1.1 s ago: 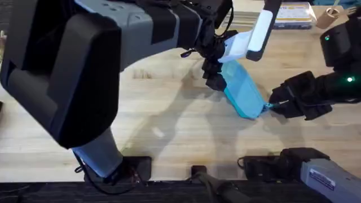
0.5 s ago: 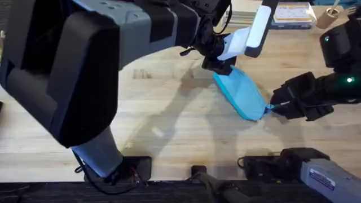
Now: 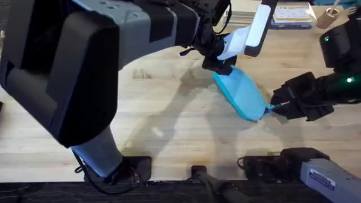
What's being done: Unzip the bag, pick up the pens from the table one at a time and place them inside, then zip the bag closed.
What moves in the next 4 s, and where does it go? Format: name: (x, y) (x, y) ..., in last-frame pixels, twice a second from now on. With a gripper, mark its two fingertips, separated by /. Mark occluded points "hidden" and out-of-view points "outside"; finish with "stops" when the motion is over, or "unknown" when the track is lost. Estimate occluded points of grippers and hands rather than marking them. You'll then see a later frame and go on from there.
light blue zippered pencil bag: (240, 92) (239, 91) (238, 91) (236, 91) (235, 90) (232, 86) (230, 82) stops
robot's left gripper: (236, 69)/(236, 69) (233, 67)/(233, 67) (231, 66)/(231, 66) (231, 65)/(230, 65) (231, 65)/(231, 65) (224, 60)/(224, 60) (222, 59)/(222, 59) (225, 45)/(220, 71) (224, 38)/(219, 65)
robot's right gripper: (277, 106)/(277, 106) (277, 108)/(277, 108) (272, 118)/(272, 118) (271, 118)/(271, 118) (271, 119)/(271, 119) (270, 108)/(288, 133) (278, 93)/(299, 118) (289, 79)/(318, 100) (284, 79)/(317, 91)

